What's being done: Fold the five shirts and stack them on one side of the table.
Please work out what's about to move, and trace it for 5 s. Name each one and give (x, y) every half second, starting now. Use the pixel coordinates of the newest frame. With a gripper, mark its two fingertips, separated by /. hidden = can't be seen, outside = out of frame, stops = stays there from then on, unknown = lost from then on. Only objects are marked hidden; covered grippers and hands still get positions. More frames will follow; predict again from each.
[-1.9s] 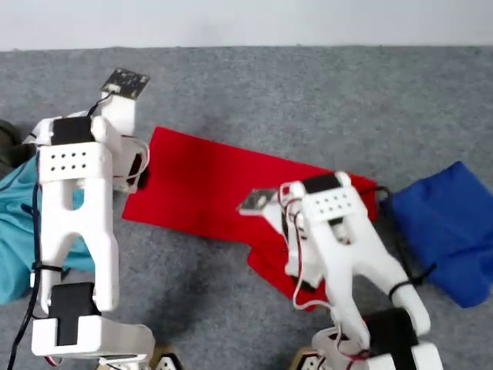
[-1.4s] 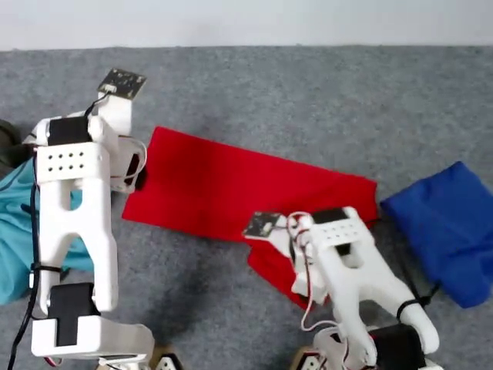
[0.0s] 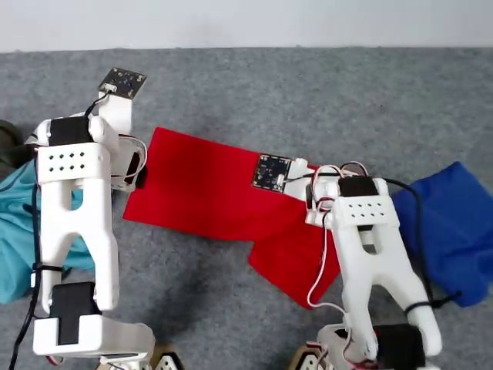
red shirt: (250, 207) (250, 207) (250, 207) (250, 207) (250, 207) (249, 205) (248, 201) (246, 196) (244, 192) stops
left gripper: (122, 183)/(137, 188) (122, 183)/(137, 188) (122, 183)/(137, 188) (122, 185)/(138, 189) (123, 187)/(139, 191) (123, 187)/(139, 192) (123, 187)/(139, 192) (123, 187)/(139, 192) (123, 187)/(139, 192) (123, 187)/(139, 191) (126, 188)/(149, 193)
right gripper: (334, 231)/(340, 217) (326, 230)/(336, 216) (324, 229)/(337, 213) (318, 250)/(328, 234) (309, 285)/(312, 272) (305, 289)/(305, 281) (314, 259)/(316, 252) (324, 230)/(326, 223) (326, 212)/(329, 206) (318, 204)/(327, 195) (318, 187)/(333, 174)

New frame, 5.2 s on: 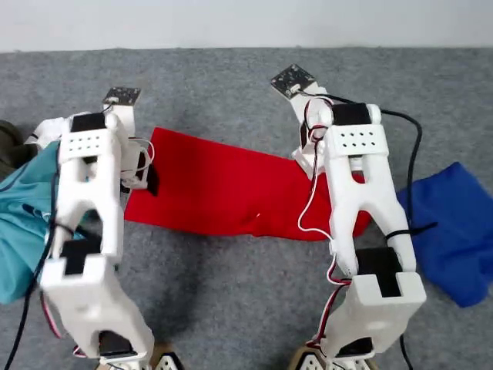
red shirt: (244, 191) (244, 191) (244, 191) (252, 191) (275, 192) (292, 195) (299, 199) (302, 200) stops
left gripper: (127, 190)/(155, 193) (137, 182)/(156, 185) (146, 174)/(156, 176) (161, 156)/(169, 158) (243, 167)/(250, 172) (308, 190)/(314, 196) (335, 206)/(340, 212) (322, 184)/(333, 197) (267, 162)/(285, 175) (261, 168)/(277, 178) (293, 180)/(306, 191)
right gripper: (320, 180)/(337, 166) (319, 181)/(337, 167) (319, 182)/(337, 168) (358, 181)/(376, 168) (398, 188)/(417, 176) (418, 195)/(437, 185) (427, 199)/(447, 191) (431, 202)/(451, 193) (395, 194)/(416, 185) (376, 189)/(397, 179) (382, 189)/(403, 179)

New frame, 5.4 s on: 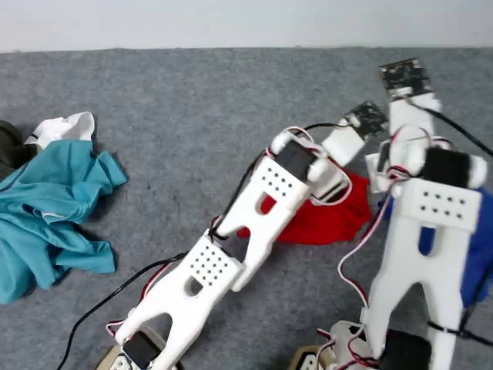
red shirt: (303, 202) (303, 203) (303, 204) (303, 204) (303, 204) (303, 204) (338, 208) (382, 214) (426, 219) (424, 221) (422, 222)
left gripper: (318, 190)/(329, 200) (301, 180)/(314, 192) (290, 182)/(306, 195) (265, 168)/(281, 179) (227, 128)/(243, 137) stops
right gripper: (387, 189)/(408, 180) (415, 197)/(436, 190) (422, 197)/(443, 193) (387, 190)/(407, 185) (354, 191)/(371, 185) (350, 202)/(361, 197) outside outside outside outside (452, 215)/(471, 214)

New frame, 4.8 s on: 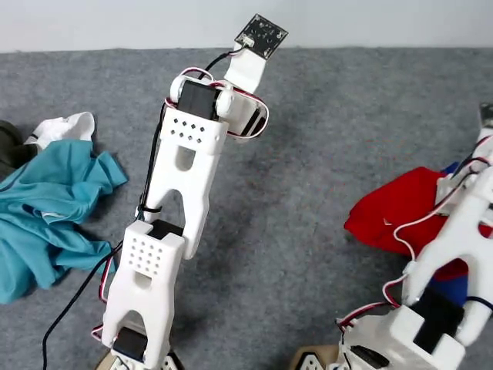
red shirt: (422, 222) (422, 222) (422, 222) (422, 222) (423, 222) (424, 221) (435, 218) (431, 221) stops
left gripper: (229, 129)/(246, 138) (229, 129)/(246, 138) (229, 129)/(246, 138) (229, 135)/(248, 143) (230, 139)/(250, 147) (230, 140)/(250, 148) (230, 140)/(250, 148) (233, 141)/(253, 150) (244, 145)/(263, 154) (141, 107)/(167, 113) (35, 192)/(60, 190)
right gripper: (455, 212)/(475, 210) (447, 220)/(466, 220) (459, 223)/(477, 224) (465, 229)/(483, 231) (472, 234)/(485, 237) (485, 237)/(491, 242) outside outside (422, 243)/(442, 241) (391, 240)/(411, 235) (367, 240)/(387, 232)

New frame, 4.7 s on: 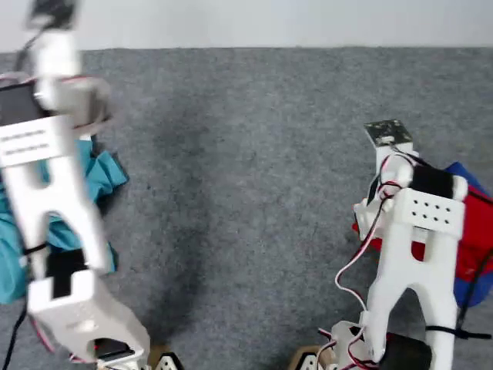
teal shirt: (51, 218) (53, 218) (66, 216) (79, 214) (105, 210) (186, 199) (183, 191) (126, 203) (113, 214) stops
left gripper: (68, 137)/(97, 135) (32, 206)/(54, 204) (67, 185)/(84, 185) (101, 164)/(114, 166) (143, 150)/(151, 153) (209, 159)/(216, 164) (160, 152)/(169, 157) (65, 178)/(74, 179) (55, 193)/(78, 192) (132, 199)/(157, 206) (130, 212)/(153, 220)

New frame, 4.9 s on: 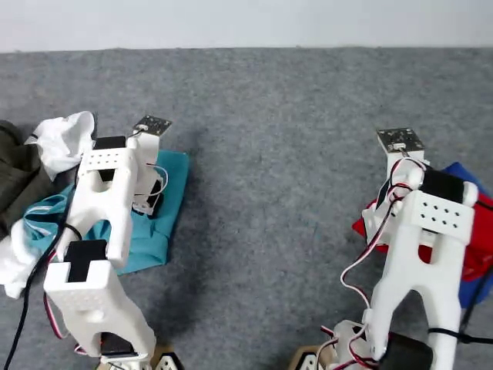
left gripper: (129, 210)/(153, 218) (134, 218)/(153, 225) (144, 223)/(159, 229) (152, 227)/(165, 232) (147, 226)/(159, 231) (123, 206)/(137, 210) (86, 167)/(108, 170) (23, 208)/(50, 205) (12, 251)/(33, 238) stops
right gripper: (378, 244)/(398, 238) (378, 244)/(398, 238) (378, 244)/(398, 238) (378, 244)/(398, 238) (378, 244)/(398, 238) (378, 244)/(398, 238) (359, 242)/(378, 234) (250, 238)/(264, 220) (157, 239)/(164, 219) (126, 248)/(130, 230) (135, 234)/(141, 219)

